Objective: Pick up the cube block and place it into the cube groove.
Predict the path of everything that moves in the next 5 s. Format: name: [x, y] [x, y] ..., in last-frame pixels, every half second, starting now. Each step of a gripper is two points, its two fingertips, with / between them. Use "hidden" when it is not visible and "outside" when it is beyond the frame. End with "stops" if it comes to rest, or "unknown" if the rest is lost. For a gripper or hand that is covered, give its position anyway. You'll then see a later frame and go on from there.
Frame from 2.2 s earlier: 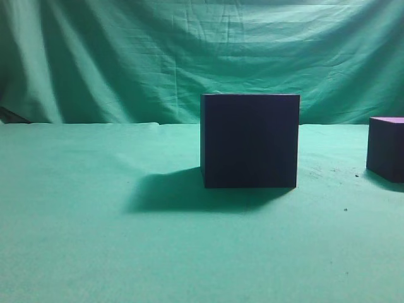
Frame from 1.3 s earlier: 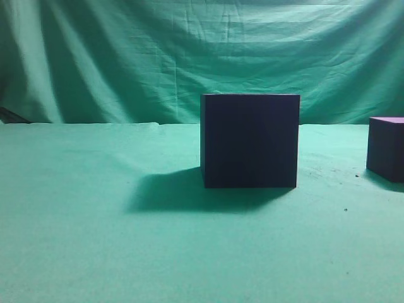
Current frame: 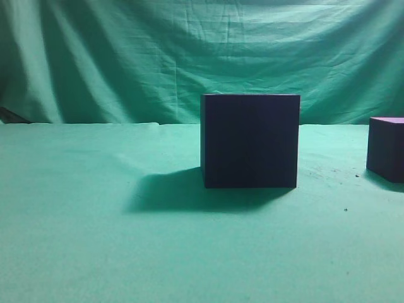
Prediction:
small purple cube: [399, 149] [399, 149] [399, 149] [399, 149] [346, 99] [262, 22] [249, 32] [254, 52] [250, 60] stops
robot gripper: outside outside outside [381, 145]/[403, 143] outside outside outside [218, 51]/[286, 49] [215, 57]/[282, 56] stops

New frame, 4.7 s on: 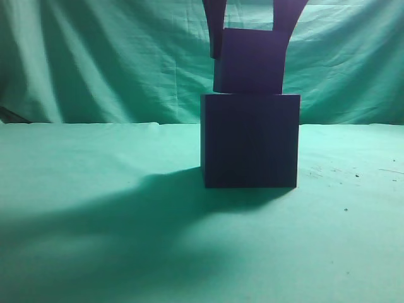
small purple cube: [250, 61] [249, 61] [249, 61] [253, 68] [257, 76] [260, 81] hidden hidden hidden hidden hidden
large dark cube groove box: [249, 140] [249, 140] [249, 140] [254, 141] [259, 141] [263, 141] stops
robot gripper: [215, 59]/[281, 57] [214, 57]/[280, 56] [213, 58]/[280, 57] [218, 65]/[283, 64] [222, 72]/[287, 70] [219, 66]/[288, 65] outside outside outside outside outside

